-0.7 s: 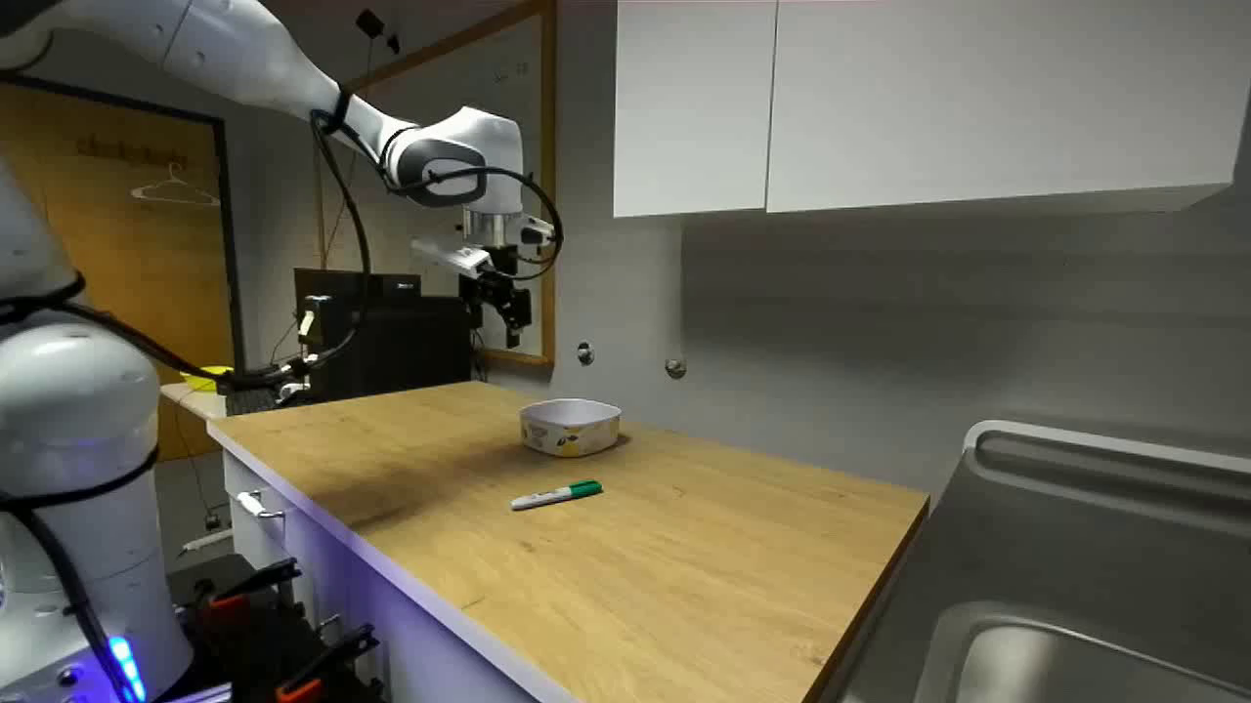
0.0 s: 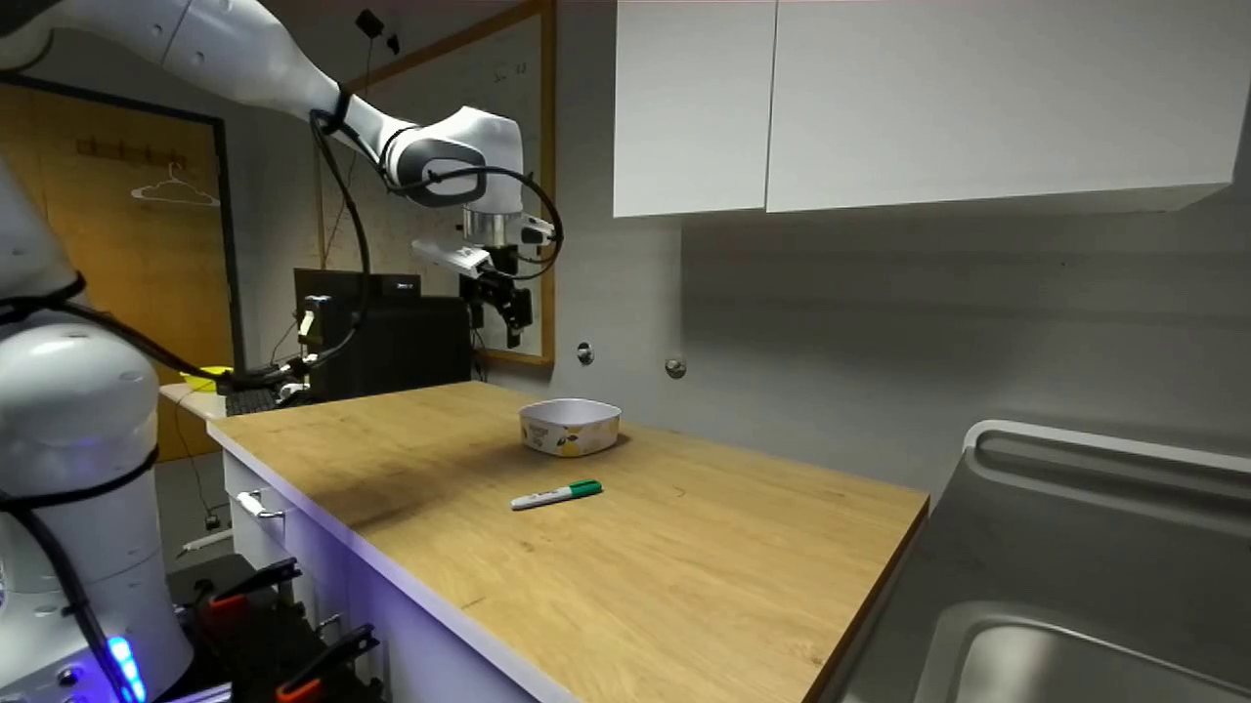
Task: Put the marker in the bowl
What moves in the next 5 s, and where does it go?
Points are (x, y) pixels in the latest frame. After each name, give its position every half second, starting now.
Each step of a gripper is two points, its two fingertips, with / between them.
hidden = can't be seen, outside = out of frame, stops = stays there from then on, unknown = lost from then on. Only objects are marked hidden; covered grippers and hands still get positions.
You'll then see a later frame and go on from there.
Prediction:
green-capped marker: (557, 496) (557, 496) (557, 496) (557, 496) (557, 496) (557, 496) (558, 496) (561, 496) (562, 484) (557, 444) (534, 369)
gripper: (512, 344)/(479, 326) (544, 361)/(513, 343) (589, 416)/(560, 395) (606, 468)/(574, 446) (596, 479)/(564, 456) (590, 488)/(558, 466) (583, 507)/(554, 484) (577, 501)/(565, 492) (579, 490)/(572, 485) (568, 440)/(562, 434) (545, 362)/(538, 358)

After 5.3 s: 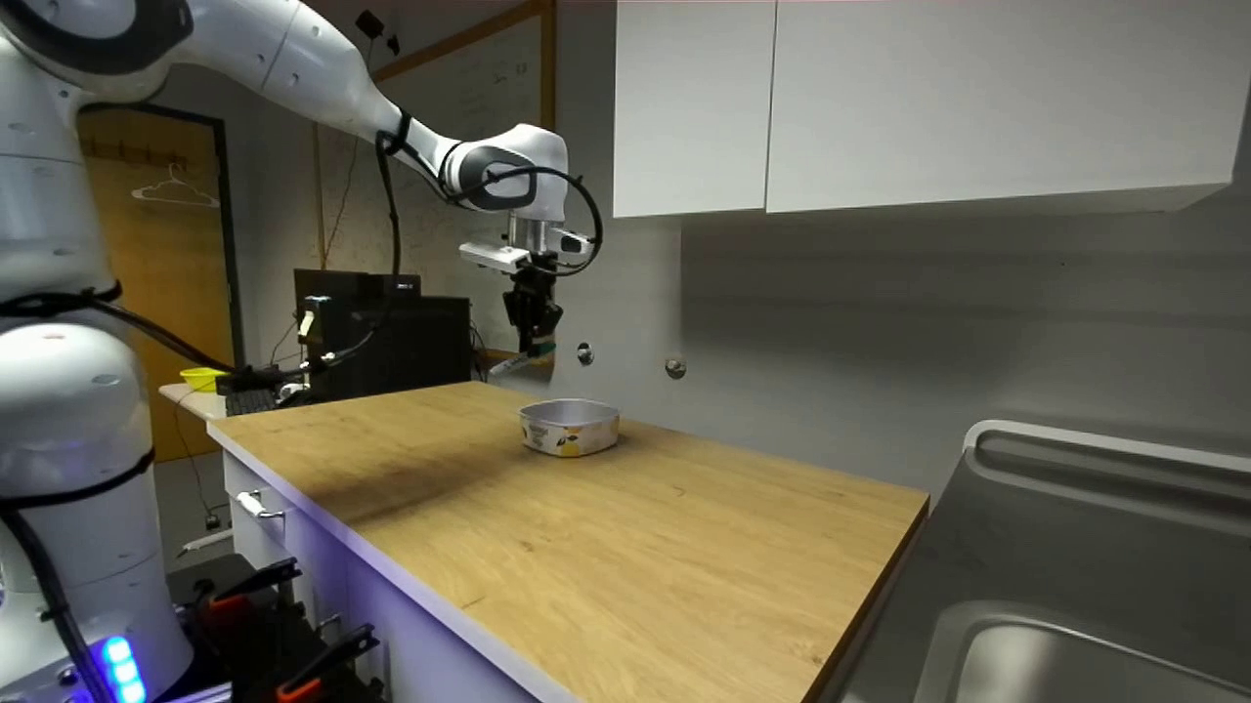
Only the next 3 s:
green-capped marker: (522, 359) (521, 371) (561, 374) (581, 395) (582, 398) hidden hidden
gripper: (533, 353)/(526, 350) (535, 365)/(528, 362) (572, 366)/(565, 364) (590, 387)/(583, 385) (592, 393)/(585, 391) (590, 396)/(581, 393) (599, 396)/(572, 387)

